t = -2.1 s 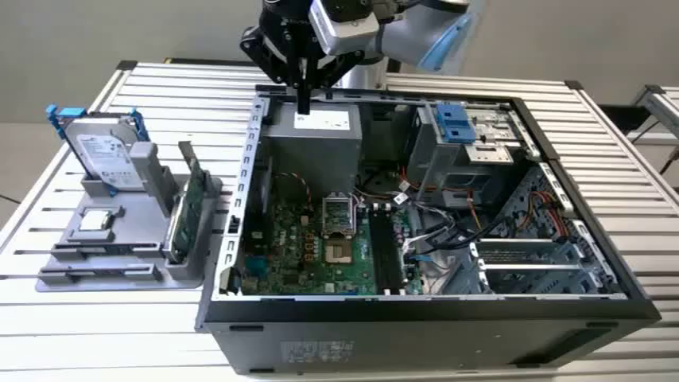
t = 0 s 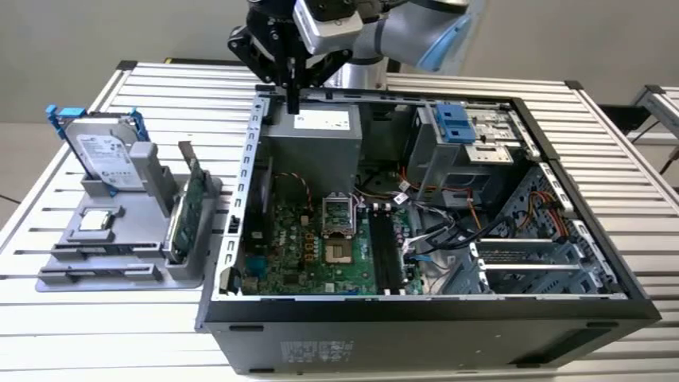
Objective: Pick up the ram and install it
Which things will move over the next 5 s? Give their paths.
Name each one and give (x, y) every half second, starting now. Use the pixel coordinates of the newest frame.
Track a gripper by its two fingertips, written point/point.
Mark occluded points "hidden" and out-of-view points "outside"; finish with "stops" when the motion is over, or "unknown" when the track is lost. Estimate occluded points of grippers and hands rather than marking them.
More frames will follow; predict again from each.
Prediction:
gripper: (295, 109)/(295, 109) (285, 109)/(285, 109) (278, 108)/(278, 108) (272, 108)/(272, 108) (266, 108)/(266, 108) (260, 108)/(260, 108) (254, 108)/(254, 108) (248, 108)/(248, 108) (242, 107)/(242, 107) (236, 107)/(236, 107) (232, 107)/(232, 107)

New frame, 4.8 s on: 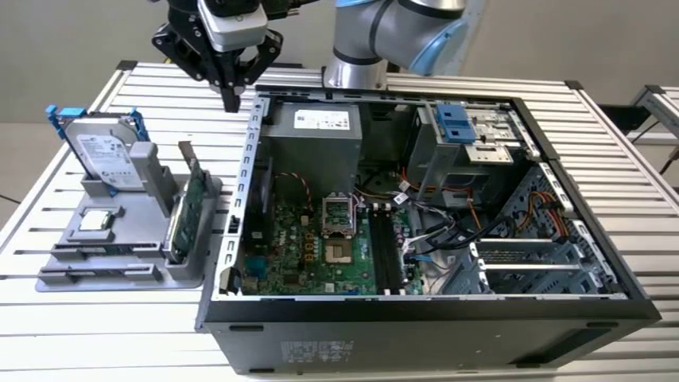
gripper: (234, 107)/(234, 107) (230, 107)/(230, 107) (226, 107)/(226, 107) (223, 107)/(223, 107) (219, 107)/(219, 107) (216, 107)/(216, 107) (211, 107)/(211, 107) (206, 106)/(206, 106) (199, 106)/(199, 106) (191, 106)/(191, 106) (182, 106)/(182, 106)

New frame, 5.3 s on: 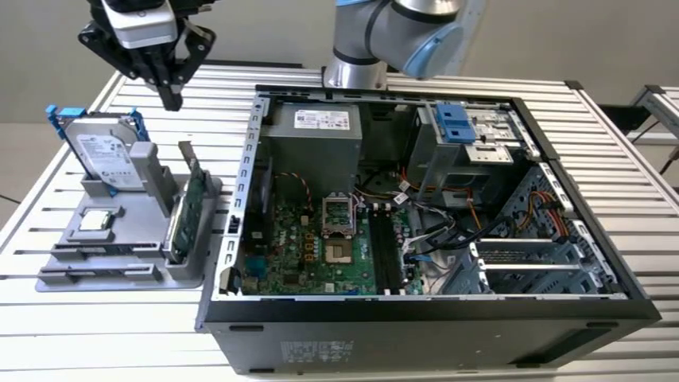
gripper: (176, 106)/(176, 106) (165, 105)/(165, 105) (155, 105)/(155, 105) (145, 105)/(145, 105) (136, 104)/(136, 104) (127, 104)/(127, 104) (117, 104)/(117, 104) (109, 104)/(109, 104) (100, 104)/(100, 104) (93, 103)/(93, 103) (92, 103)/(92, 103)

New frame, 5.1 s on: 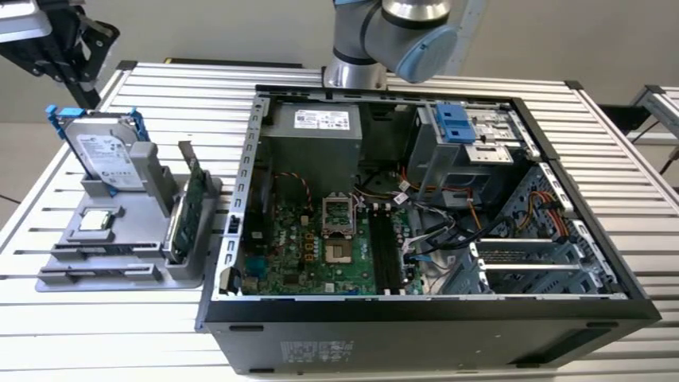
gripper: (92, 104)/(92, 104) (89, 108)/(89, 108) (85, 114)/(85, 114) (80, 122)/(80, 122) (74, 130)/(74, 130) (69, 138)/(69, 138) (64, 146)/(64, 146) (59, 153)/(59, 153) (55, 158)/(55, 158) stops

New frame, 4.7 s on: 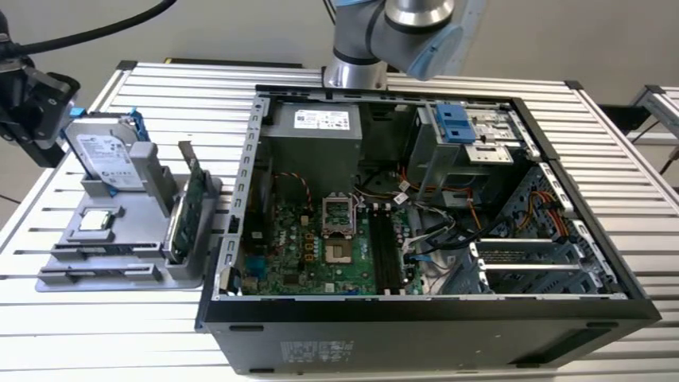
gripper: (54, 159)/(54, 159) (51, 164)/(51, 164) (48, 169)/(48, 169) stops

